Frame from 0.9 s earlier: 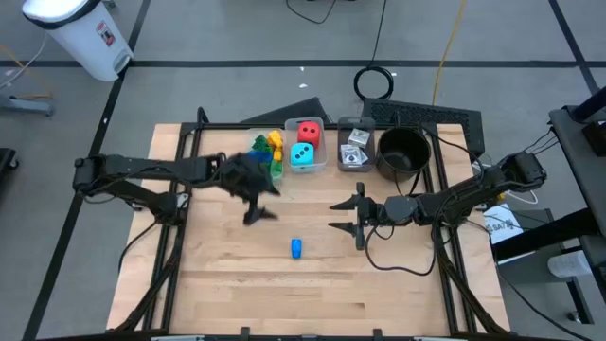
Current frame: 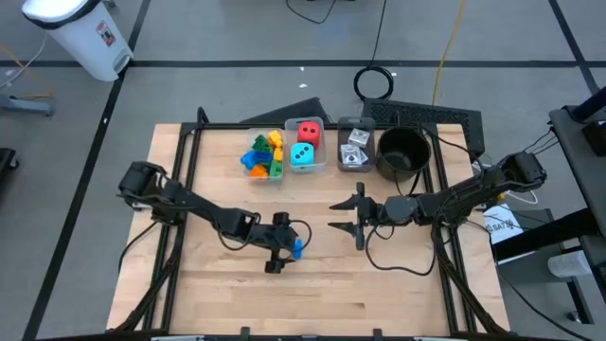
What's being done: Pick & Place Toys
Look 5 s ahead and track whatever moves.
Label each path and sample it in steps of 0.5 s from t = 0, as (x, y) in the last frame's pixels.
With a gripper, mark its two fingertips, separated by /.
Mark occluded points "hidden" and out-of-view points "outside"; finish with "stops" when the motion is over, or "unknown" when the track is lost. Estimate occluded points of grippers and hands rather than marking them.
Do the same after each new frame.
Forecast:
blue toy block: (296, 248) (296, 248) (298, 246) (290, 216) (268, 163) (255, 132) (268, 141) (270, 143) stops
robot's left gripper: (298, 235)/(295, 260) (301, 237)/(298, 261) (299, 237)/(298, 255) (299, 227)/(299, 244) (266, 148)/(274, 165) (253, 128)/(264, 139) (267, 137)/(277, 148) (269, 139)/(278, 150) (268, 138)/(280, 151) (258, 131)/(272, 147) (206, 130)/(217, 148)
robot's right gripper: (328, 221)/(329, 208) (328, 221)/(329, 208) (328, 221)/(329, 208) (329, 221)/(329, 208) (329, 221)/(329, 208) (329, 221)/(329, 208) (329, 221)/(329, 208) (329, 221)/(329, 208) (329, 221)/(329, 208) (329, 221)/(329, 208) (360, 214)/(359, 200)

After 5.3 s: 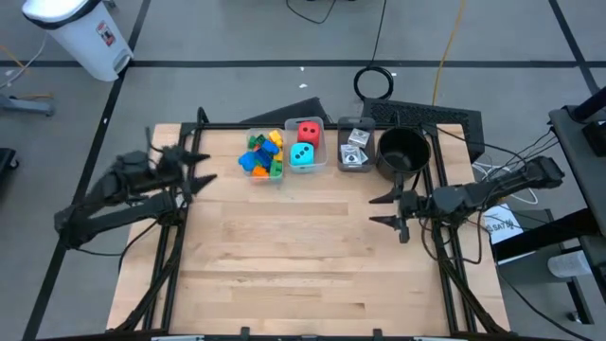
robot's left gripper: (210, 153)/(216, 172) (235, 170)/(238, 191) stops
robot's right gripper: (370, 216)/(369, 203) (375, 204)/(375, 192) (380, 203)/(381, 191) (381, 210)/(381, 197) stops

